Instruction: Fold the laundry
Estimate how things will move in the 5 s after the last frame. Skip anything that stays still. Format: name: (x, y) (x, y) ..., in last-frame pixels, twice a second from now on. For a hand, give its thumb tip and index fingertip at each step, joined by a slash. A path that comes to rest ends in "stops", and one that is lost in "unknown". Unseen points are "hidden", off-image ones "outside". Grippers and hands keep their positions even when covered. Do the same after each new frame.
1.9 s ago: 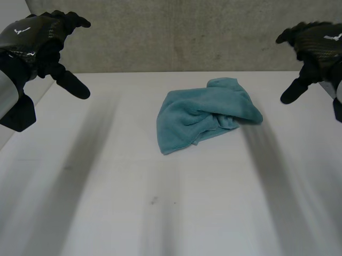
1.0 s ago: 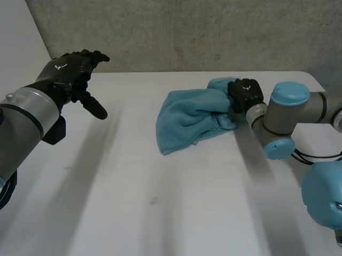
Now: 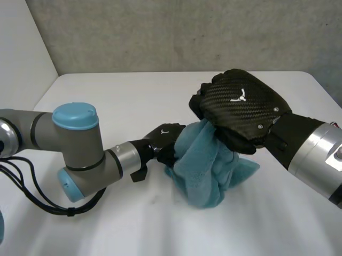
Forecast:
teal towel: (209, 162) (169, 41) (152, 139) (154, 182) (159, 184) (152, 173) (136, 109) (152, 98) (155, 156) (158, 167) (158, 167)
left robot hand: (176, 164)/(187, 140) (121, 49)/(128, 30) (133, 159)/(142, 115) (140, 183)/(150, 138) (146, 172)/(155, 147) (137, 152)/(145, 132) (103, 61)/(108, 46) (98, 83)/(103, 66) (111, 183)/(118, 155) (95, 174)/(105, 129) (97, 185)/(109, 145)
right robot hand: (220, 136)/(199, 116) (256, 41)/(247, 21) (241, 132)/(226, 111) (239, 165)/(218, 131) (258, 153)/(239, 112) (242, 171)/(224, 127) (218, 106)/(212, 74) (223, 92)/(217, 71) (227, 166)/(210, 143) (225, 141)/(195, 104) (206, 167)/(178, 133)

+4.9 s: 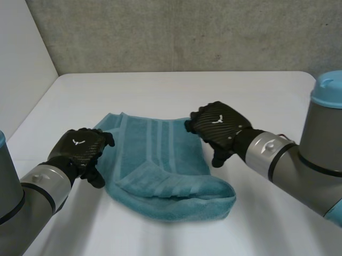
teal towel: (158, 167) (158, 167) (175, 158) (195, 157) (201, 161) (201, 161) (201, 161) (201, 161) (194, 155) (187, 151) (187, 152)
left robot hand: (100, 184)/(112, 144) (85, 187)/(94, 147) (80, 184)/(89, 143) (107, 186)/(120, 147) (126, 182)/(143, 147) (128, 168)/(147, 139) (129, 162)/(150, 138) (128, 162)/(150, 141) (107, 150)/(125, 130) (86, 149)/(103, 122) (98, 153)/(120, 125)
right robot hand: (216, 164)/(188, 129) (164, 178)/(137, 152) (214, 138)/(199, 119) (282, 133)/(271, 101) (289, 166)/(273, 122) (280, 191)/(259, 145) (274, 206)/(250, 159) (275, 206)/(251, 159) (278, 202)/(256, 156) stops

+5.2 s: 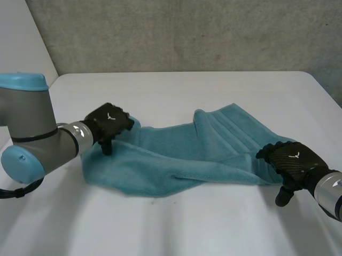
teal towel: (187, 152) (186, 150) (183, 145) (181, 143) (178, 141) (174, 142) (179, 123) (163, 30) (163, 130) (161, 133) (160, 135)
left robot hand: (107, 153)/(131, 127) (103, 143)/(122, 122) (84, 129)/(98, 108) (81, 123)/(87, 109) (82, 114)/(85, 102) (85, 122)/(88, 109) (94, 158)/(100, 144) outside (80, 159)/(84, 140) (64, 167)/(73, 135) (55, 173)/(67, 137)
right robot hand: (280, 202)/(258, 156) (280, 199)/(258, 153) (246, 193)/(226, 148) (223, 189)/(210, 161) (231, 170)/(222, 147) (253, 135)/(244, 118) (268, 162)/(253, 148) outside (258, 154)/(246, 140) (263, 154)/(253, 140) (266, 155)/(257, 143)

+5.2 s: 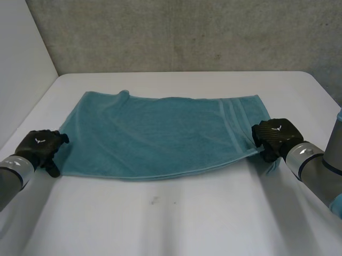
teal towel: (160, 135) (162, 135) (165, 134) (169, 132) (171, 151) (173, 156) (175, 147) (175, 147) (176, 148) (177, 150) (179, 152)
left robot hand: (56, 174)/(67, 141) (60, 163)/(66, 145) (58, 158)/(62, 145) (54, 158)/(58, 144) (36, 174)/(40, 161) (45, 163)/(51, 141) (74, 132)/(81, 95) (72, 139)/(80, 96) (82, 156)/(89, 112) (90, 155)/(98, 109) (99, 153)/(107, 106)
right robot hand: (265, 157)/(257, 145) (264, 158)/(257, 146) (274, 159)/(269, 147) (287, 159)/(285, 147) (316, 170)/(308, 158) (313, 161)/(300, 141) (286, 134)/(274, 101) (294, 135)/(288, 103) (291, 162)/(286, 146) (262, 159)/(253, 133) (234, 155)/(221, 120)

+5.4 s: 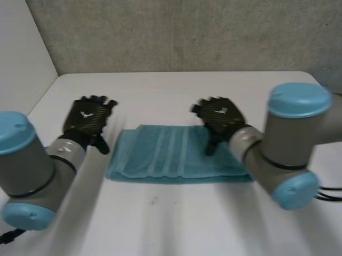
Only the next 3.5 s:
teal towel: (181, 154) (181, 153) (181, 154) (179, 153) (170, 152) (162, 151) (159, 155) (159, 156)
left robot hand: (106, 151)/(115, 103) (128, 154)/(139, 107) (87, 148)/(91, 97) (105, 146)/(109, 97) (104, 149)/(109, 99) (108, 149)/(113, 100) (135, 139)/(138, 91) (138, 175)/(137, 135)
right robot hand: (209, 152)/(193, 109) (231, 171)/(220, 155) (152, 166)/(131, 137) (209, 150)/(197, 109) (186, 148)/(170, 115) (169, 146)/(151, 117) (180, 146)/(166, 101) (186, 163)/(178, 127)

